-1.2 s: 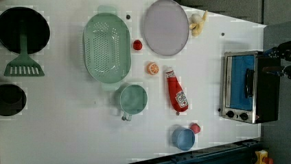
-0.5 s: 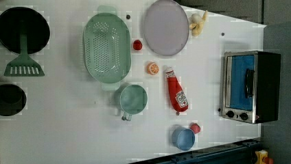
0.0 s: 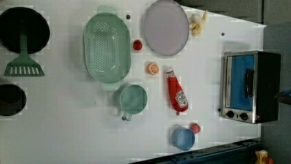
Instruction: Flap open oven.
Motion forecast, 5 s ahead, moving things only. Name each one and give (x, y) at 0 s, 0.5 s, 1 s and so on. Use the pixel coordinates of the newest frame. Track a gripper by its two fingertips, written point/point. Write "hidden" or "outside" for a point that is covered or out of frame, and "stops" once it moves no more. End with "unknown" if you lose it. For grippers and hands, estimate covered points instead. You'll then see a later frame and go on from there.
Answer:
blue oven door with black handle: (241, 83) (241, 83) (241, 83) (241, 83) (241, 83) (241, 83) (239, 83) (234, 82) (223, 82) (216, 82) (216, 82)
robot gripper: (275, 96)/(277, 97) (274, 89)/(277, 90) (270, 85)/(273, 86) (260, 84)/(263, 86) (254, 85)/(257, 86) (248, 86)/(251, 87) (243, 85)/(246, 86) (234, 83)/(237, 84) (216, 82)/(219, 83) (207, 81)/(210, 82) (213, 73)/(215, 72)

